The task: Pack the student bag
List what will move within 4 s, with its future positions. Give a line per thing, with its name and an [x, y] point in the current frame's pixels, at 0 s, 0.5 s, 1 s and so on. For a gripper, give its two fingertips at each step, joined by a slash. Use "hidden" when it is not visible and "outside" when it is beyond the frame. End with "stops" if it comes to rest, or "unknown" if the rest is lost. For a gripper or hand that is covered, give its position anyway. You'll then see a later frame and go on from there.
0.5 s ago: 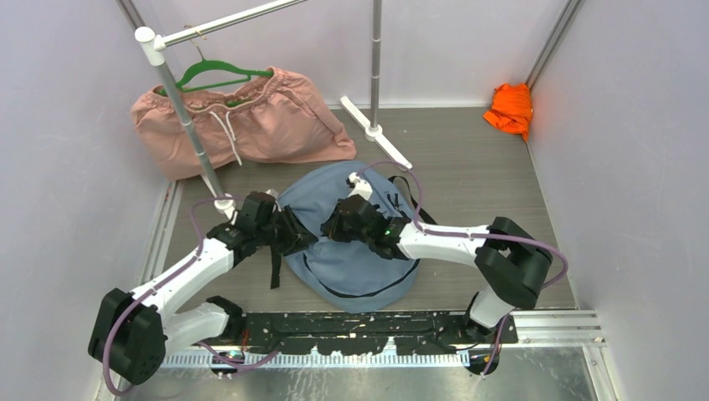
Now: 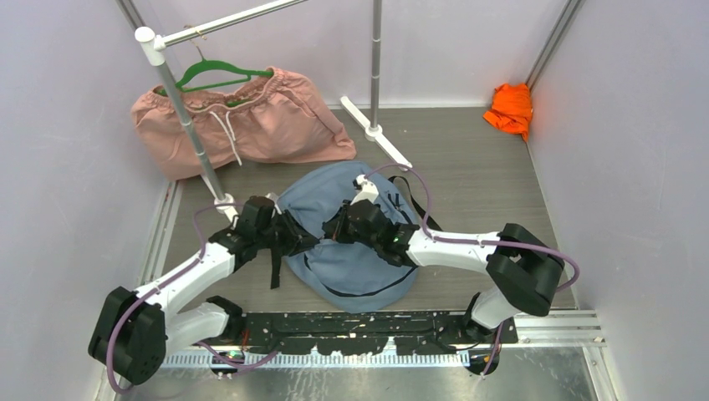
robot's left gripper: [313, 245]/[317, 241] [317, 248]/[323, 242] [322, 244]/[323, 243] [319, 245]/[319, 244] [317, 249]/[317, 248] [315, 248]/[316, 248] [312, 250]/[316, 247] [311, 234]/[322, 230] [321, 243]/[333, 239]
robot's right gripper: [325, 226]/[325, 226] [327, 224]/[327, 224] [328, 222]/[329, 222] [348, 219]/[348, 219] [367, 200]/[367, 200] [389, 192]/[389, 193] [386, 197]/[386, 198] [380, 177]/[395, 181] [361, 211]/[376, 215]

